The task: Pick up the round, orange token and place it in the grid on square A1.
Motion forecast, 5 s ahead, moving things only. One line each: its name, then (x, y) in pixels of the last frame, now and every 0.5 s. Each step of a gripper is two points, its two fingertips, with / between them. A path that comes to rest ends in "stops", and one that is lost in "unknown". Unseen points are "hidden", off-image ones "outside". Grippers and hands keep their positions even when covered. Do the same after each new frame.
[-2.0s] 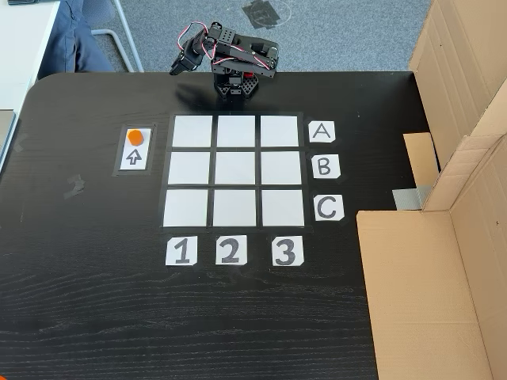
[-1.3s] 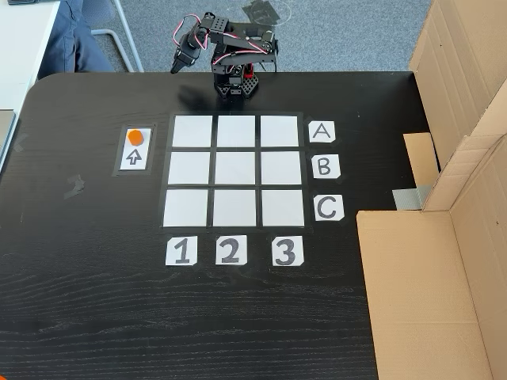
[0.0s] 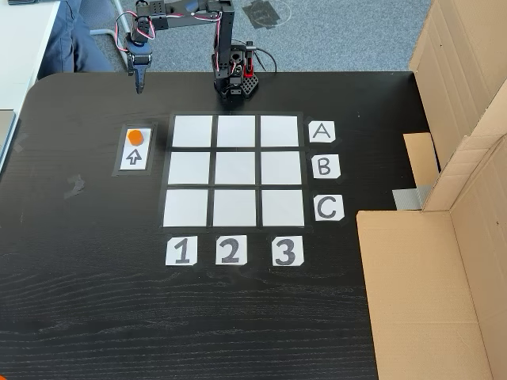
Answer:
round orange token: (135, 137) (135, 137) (135, 137) (135, 137) (135, 137) (135, 137) (134, 136) (128, 131) (120, 100) (147, 101) (174, 102)
gripper: (130, 77)/(137, 94) (120, 101)/(129, 117) (128, 121)/(140, 137) (131, 128)/(143, 144) (132, 131)/(143, 147) (133, 134)/(144, 149) (134, 135)/(139, 144) (129, 132)/(134, 139) (120, 100)/(125, 108) (157, 88)/(163, 95) (182, 96)/(189, 103)

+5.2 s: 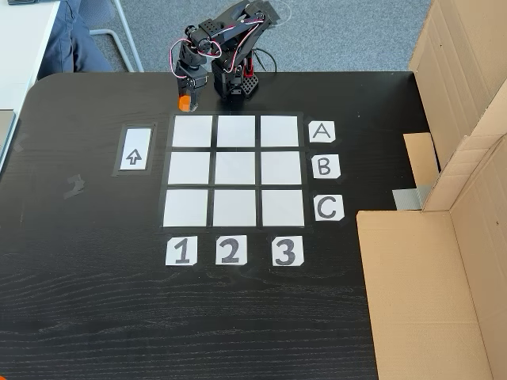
round orange token: (185, 103) (190, 114) (191, 120) (189, 123) stops
gripper: (183, 103)/(190, 110) (189, 115)/(196, 121) (186, 121)/(194, 127) (186, 124)/(194, 129) (187, 125)/(195, 130) (187, 124)/(202, 134) (171, 122)/(186, 134) (149, 98)/(162, 112) (135, 57)/(139, 73) (155, 53)/(153, 61) (166, 64)/(164, 70)

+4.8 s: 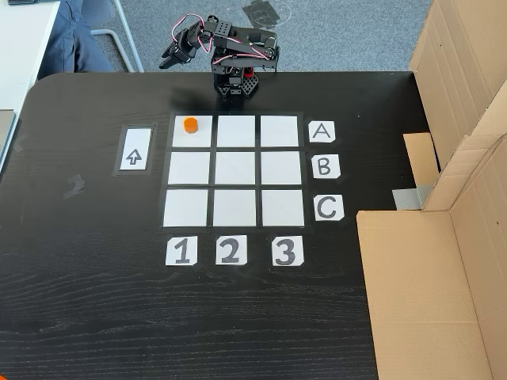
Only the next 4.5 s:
gripper: (162, 59)/(160, 67) (170, 68)/(169, 71) (172, 69)/(172, 70) (173, 69)/(173, 69) stops

